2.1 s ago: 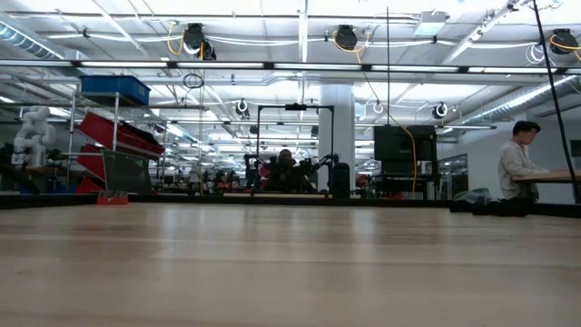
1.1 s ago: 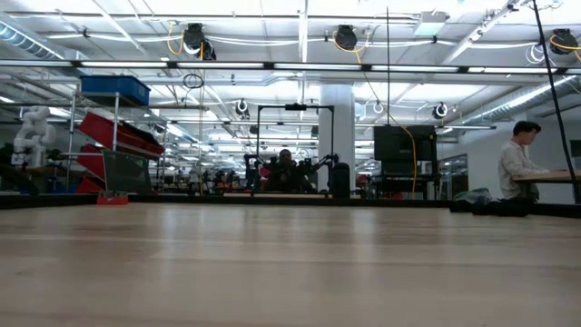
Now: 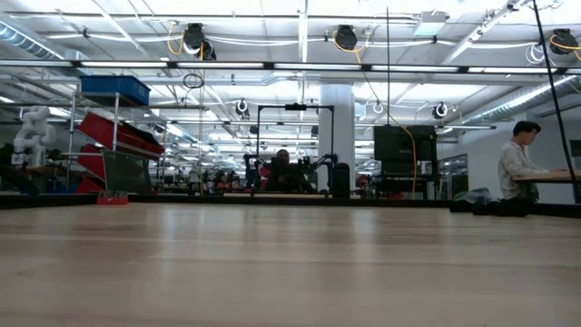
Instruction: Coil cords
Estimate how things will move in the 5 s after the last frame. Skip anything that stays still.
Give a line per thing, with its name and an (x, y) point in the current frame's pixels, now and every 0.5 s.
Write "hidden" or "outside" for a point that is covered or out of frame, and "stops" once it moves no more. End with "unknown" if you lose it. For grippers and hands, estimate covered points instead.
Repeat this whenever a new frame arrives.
blue cord: hidden hidden hidden (351, 112) (269, 228) (264, 220) (260, 218) (252, 217) (249, 217) (248, 217) (250, 210)

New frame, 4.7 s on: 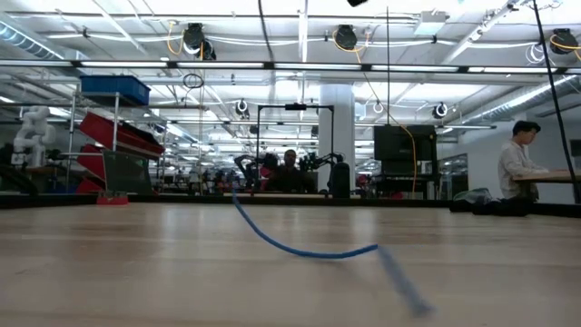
blue cord: (247, 216) (251, 205) (294, 155) (316, 130) (325, 124) (298, 126) (257, 149) (327, 193) (234, 194) (225, 164) (220, 170)

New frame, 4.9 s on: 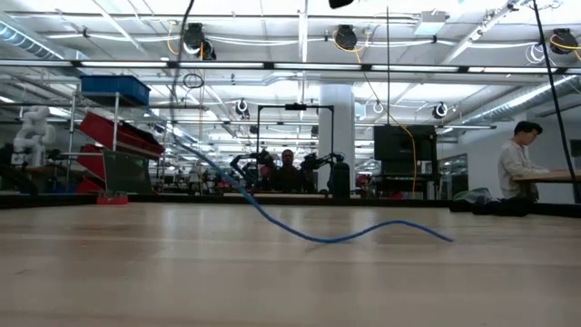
blue cord: (223, 174) (214, 163) (231, 179) (280, 192) (335, 158) (326, 133) (309, 124) (291, 131) (261, 144) (231, 157) (242, 152)

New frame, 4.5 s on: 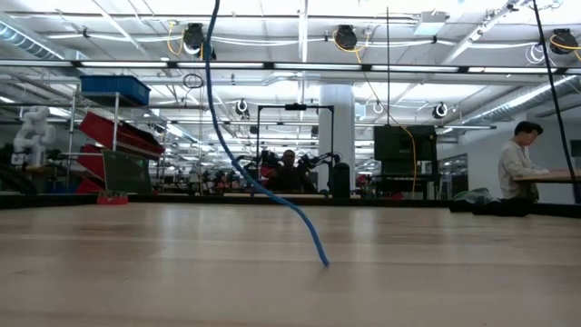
blue cord: (231, 157) (242, 152) (253, 147) (254, 144) (233, 153) (234, 154) (276, 151) (317, 153) (320, 138) (279, 126) (313, 138)

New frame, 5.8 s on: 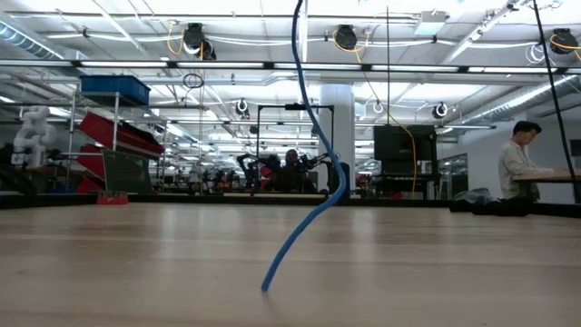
blue cord: (330, 152) (374, 144) (372, 141) (343, 141) (326, 140) (340, 98) (357, 51) hidden hidden hidden hidden

